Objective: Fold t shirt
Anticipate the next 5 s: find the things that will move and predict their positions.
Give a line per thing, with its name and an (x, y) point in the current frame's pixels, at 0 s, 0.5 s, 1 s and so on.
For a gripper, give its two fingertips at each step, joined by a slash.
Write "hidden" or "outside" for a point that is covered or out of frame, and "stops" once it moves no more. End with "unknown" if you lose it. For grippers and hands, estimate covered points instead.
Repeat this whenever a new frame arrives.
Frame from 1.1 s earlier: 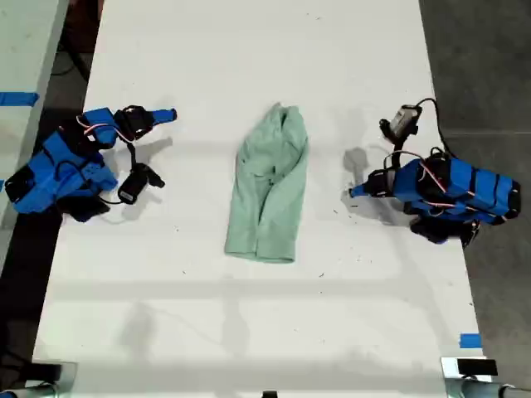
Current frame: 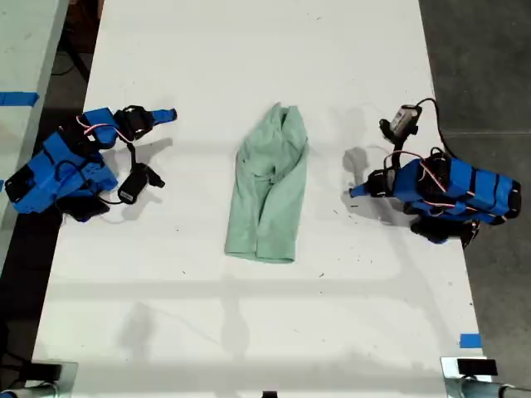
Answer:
green t-shirt: (269, 188) (269, 188) (269, 188) (269, 190) (268, 193) (268, 195) (268, 187) (268, 177) stops
robot's left gripper: (177, 115)/(177, 115) (177, 115)/(177, 115) (177, 115)/(177, 115) (199, 175)/(199, 175) (238, 236)/(253, 242) (251, 250)/(252, 250) (244, 224)/(244, 224) (230, 94)/(245, 94) (143, 27)/(143, 27) (193, 151)/(193, 151) (185, 179)/(186, 179)
robot's right gripper: (357, 193)/(355, 193) (357, 193)/(355, 193) (357, 194)/(355, 194) (341, 207)/(340, 207) (294, 241)/(269, 248) (287, 253)/(284, 254) (271, 227)/(269, 227) (307, 117)/(291, 117) (354, 126)/(352, 125) (358, 207)/(356, 207) (358, 209)/(351, 213)

